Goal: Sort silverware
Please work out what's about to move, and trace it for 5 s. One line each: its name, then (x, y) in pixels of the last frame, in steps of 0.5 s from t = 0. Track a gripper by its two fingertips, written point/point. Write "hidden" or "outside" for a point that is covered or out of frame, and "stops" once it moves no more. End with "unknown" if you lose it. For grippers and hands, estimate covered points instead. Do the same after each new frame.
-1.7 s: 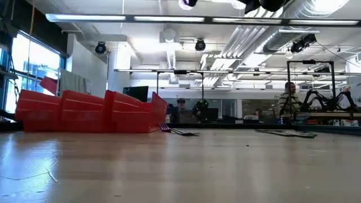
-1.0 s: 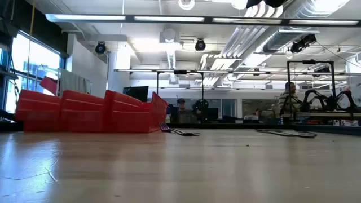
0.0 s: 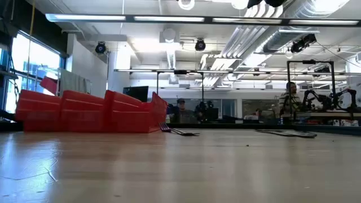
iridescent fork: hidden hidden (121, 26) (111, 87) hidden hidden hidden hidden hidden hidden hidden
iridescent fork: (179, 131) (179, 131) (179, 131) (179, 131) (179, 131) (179, 131) (179, 131) (179, 131) (179, 131) (179, 131) (195, 124)
iridescent fork: (174, 131) (174, 131) (174, 131) (174, 131) (174, 131) (174, 131) (174, 131) (174, 131) (174, 131) (174, 131) (186, 131)
left gripper: outside outside outside (113, 86)/(112, 84) (112, 98)/(111, 96) (111, 110)/(109, 108) (113, 110)/(112, 108) (112, 90)/(115, 88) (104, 60)/(107, 57) (102, 54)/(105, 51) (103, 54)/(106, 51)
right gripper: (248, 8)/(275, 7) outside outside (222, 7)/(214, 1) (222, 8)/(212, 1) (223, 8)/(210, 1) (224, 10)/(201, 1) (215, 39)/(192, 31) (189, 105)/(194, 105) (177, 133)/(185, 132) (197, 125)/(201, 124)

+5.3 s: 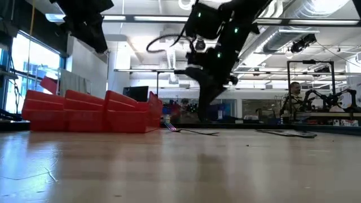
iridescent fork: (196, 117) (191, 7) hidden hidden hidden hidden hidden hidden (111, 65) hidden hidden
left gripper: (103, 54)/(106, 51) (133, 19)/(130, 18) outside outside outside outside outside (158, 10)/(161, 5) (117, 64)/(116, 63) (112, 98)/(110, 96) (109, 113)/(110, 110)
right gripper: (200, 120)/(203, 120) (191, 3)/(194, 2) outside outside outside outside outside (182, 10)/(219, 20) (191, 28)/(187, 19) stops

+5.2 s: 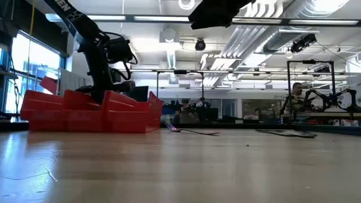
iridescent fork: (190, 131) (190, 131) (187, 106) (184, 81) (181, 57) (180, 36) (178, 16) (170, 23) (135, 45) (111, 75) (107, 97)
left gripper: (108, 114)/(112, 111) (119, 65)/(124, 63) (115, 55)/(120, 52) (111, 45)/(117, 41) (113, 34)/(115, 33) (139, 21)/(121, 32) (164, 8)/(126, 32) (164, 5)/(152, 13) (139, 32)/(137, 31) (117, 71)/(115, 69) (109, 99)/(108, 97)
right gripper: (192, 29)/(189, 20) (197, 72)/(190, 68) (190, 69)/(187, 66) (184, 66)/(183, 63) (177, 58)/(180, 56) (173, 34)/(175, 31) (168, 10)/(170, 7) (171, 20)/(171, 17) (178, 36)/(177, 33) (183, 44)/(182, 41) (183, 45)/(182, 42)

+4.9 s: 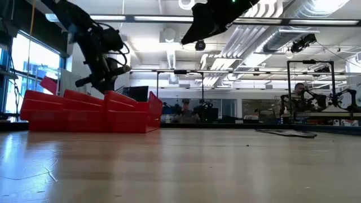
iridescent table knife: (279, 133) (279, 133) (279, 133) (279, 133) (267, 135) (238, 139) (235, 140) (231, 142) (201, 147) (213, 152) (219, 154)
iridescent table knife: (275, 133) (275, 133) (275, 133) (275, 133) (247, 134) (177, 136) (162, 136) (165, 136) stops
left gripper: (111, 97)/(109, 95) (102, 107)/(107, 104) (118, 64)/(123, 60) (119, 53)/(122, 48) (120, 47)/(123, 41) (123, 49)/(126, 42) (124, 77)/(126, 70) (133, 119)/(139, 113) (114, 119)/(119, 114) (128, 141)/(132, 136) (146, 146)/(150, 142)
right gripper: (183, 45)/(182, 42) (183, 46)/(182, 43) (202, 63)/(209, 62) (245, 103)/(253, 102) (259, 123)/(263, 120) (228, 111)/(221, 104) (239, 110)/(234, 103) (266, 143)/(261, 138) (250, 126)/(251, 123) (274, 126)/(278, 125) (290, 132)/(295, 132)

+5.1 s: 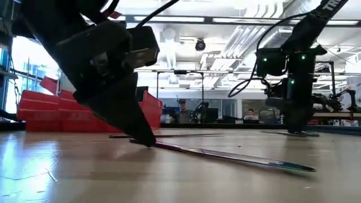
iridescent table knife: (166, 136) (166, 136) (166, 136) (166, 136) (166, 136) (153, 134) stops
iridescent table knife: (285, 133) (263, 135) (246, 136) (247, 135) (225, 135) (179, 135) stops
iridescent table knife: (294, 134) (286, 136) (281, 139) (283, 139) (241, 136) (245, 135) (233, 136) (221, 137) (213, 137) stops
iridescent table knife: (306, 133) (306, 133) (306, 133) (306, 133) (306, 133) (306, 133) (306, 133) (306, 133) (298, 133) (289, 135) (293, 136)
left gripper: (149, 147)/(153, 142) (148, 147)/(152, 143) (147, 148)/(151, 143) (146, 148)/(150, 143) (145, 148)/(149, 143) (142, 148)/(146, 144) stops
right gripper: (292, 134)/(298, 133) (267, 124)/(268, 121) (253, 117)/(249, 113) (296, 131)/(293, 129) (235, 130)/(237, 128) (248, 126)/(250, 124) (273, 126)/(275, 124) (298, 127)/(301, 125) (298, 127)/(301, 125) (282, 128)/(282, 127) (285, 130)/(284, 129)

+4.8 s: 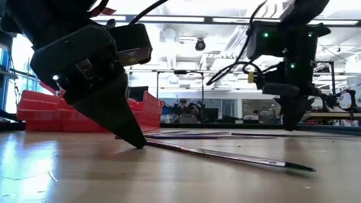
iridescent table knife: (220, 155) (220, 155) (220, 155) (220, 155) (219, 155) (217, 157) (215, 158) (219, 158) (228, 156) (230, 154) (223, 154)
iridescent table knife: (153, 134) (153, 134) (153, 134) (153, 134) (151, 134) (145, 134) stops
iridescent table knife: (179, 135) (179, 135) (179, 135) (178, 135) (170, 135) (158, 134) (153, 134) stops
iridescent table knife: (213, 137) (213, 137) (213, 137) (213, 137) (211, 137) (205, 137) stops
iridescent table knife: (293, 136) (293, 136) (292, 136) (276, 137) (244, 138) (228, 139) (221, 139) stops
left gripper: (139, 148)/(144, 144) (139, 148)/(144, 144) (139, 148)/(144, 144) (139, 148)/(144, 144) (143, 146)/(147, 142) (153, 141)/(156, 137) (147, 146)/(151, 142) (177, 158)/(182, 153) (226, 164)/(233, 159) (257, 166)/(264, 160) (264, 166)/(270, 159)
right gripper: (290, 131)/(287, 129) (277, 129)/(279, 128) (274, 133)/(273, 132) (252, 136)/(250, 133) (219, 134)/(217, 132) (189, 128)/(188, 126) (207, 111)/(206, 108) (241, 133)/(234, 121) (252, 156)/(241, 140) (257, 157)/(245, 142) (263, 156)/(250, 142)

